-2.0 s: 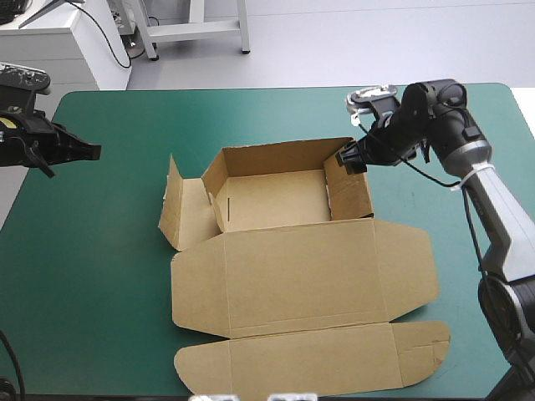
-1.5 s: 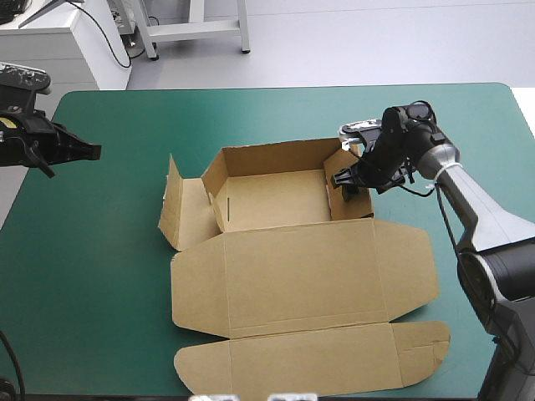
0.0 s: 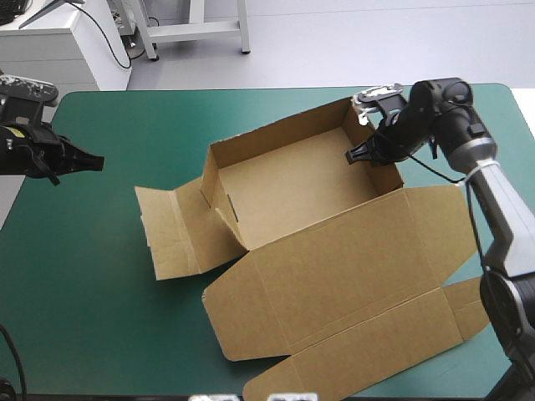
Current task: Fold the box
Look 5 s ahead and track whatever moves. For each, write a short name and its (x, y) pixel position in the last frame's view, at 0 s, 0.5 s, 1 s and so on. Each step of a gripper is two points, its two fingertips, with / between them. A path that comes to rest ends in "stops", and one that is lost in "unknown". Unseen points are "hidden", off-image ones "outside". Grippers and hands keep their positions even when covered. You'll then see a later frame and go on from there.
brown cardboard box: (322, 246) (333, 226) (345, 210) (336, 207) (334, 202) (333, 199) (319, 198) (305, 197) (302, 192) (303, 192) (305, 220)
left gripper: (75, 159)/(75, 162) (141, 166)/(141, 166) (200, 169)/(199, 166) (210, 146)/(208, 142) (220, 148)/(212, 139) (222, 146)/(215, 139) (226, 147)/(221, 141) (233, 151)/(221, 144) (230, 141)/(213, 140) (220, 138)/(211, 138) (224, 160)/(217, 160)
right gripper: (374, 165)/(380, 162) (400, 146)/(408, 144) (423, 131)/(430, 129) (408, 130)/(416, 129) (404, 128)/(411, 127) (404, 126)/(411, 124) (387, 128)/(395, 126) (370, 130)/(377, 128) (368, 127)/(376, 125) (370, 130)/(377, 128) (366, 155)/(373, 153)

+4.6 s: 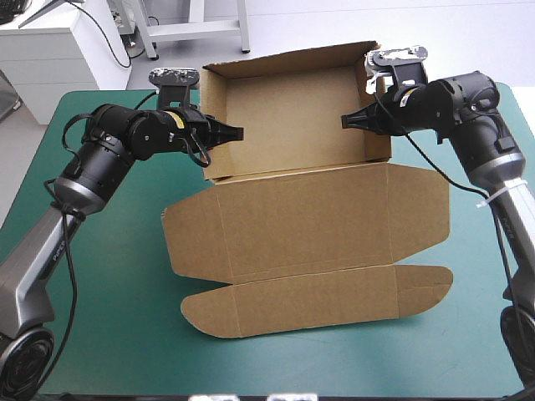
brown cardboard box: (303, 192) (306, 228) (308, 261) (307, 261) (307, 261) (307, 261) (307, 261) (315, 261) (334, 261) (419, 235) (479, 222)
left gripper: (217, 138)/(211, 138) (226, 166)/(219, 166) (235, 193)/(227, 191) (251, 182)/(213, 175) (236, 161)/(202, 155) (157, 120)/(107, 116) (128, 236)/(84, 223) (111, 298)/(71, 281) stops
right gripper: (370, 131)/(378, 129) (365, 161)/(372, 159) (359, 191)/(367, 188) (336, 194)/(379, 184) (353, 169)/(390, 161) (355, 161)/(393, 155) (346, 176)/(384, 169) (351, 181)/(379, 174) (372, 174)/(379, 171) (478, 161)/(482, 160) outside

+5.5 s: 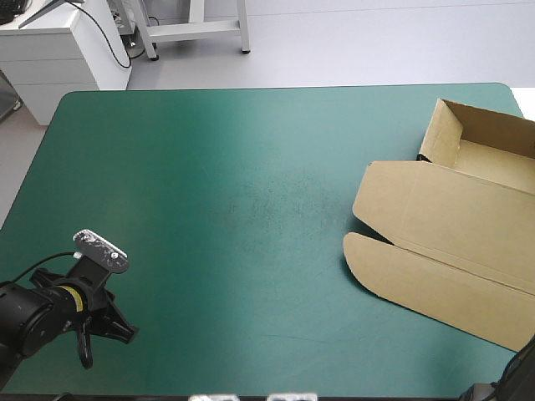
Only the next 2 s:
left gripper: (110, 300)/(70, 283) (114, 302)/(74, 285) (116, 301)/(76, 284) (131, 304)/(88, 288) (145, 308)/(100, 292)

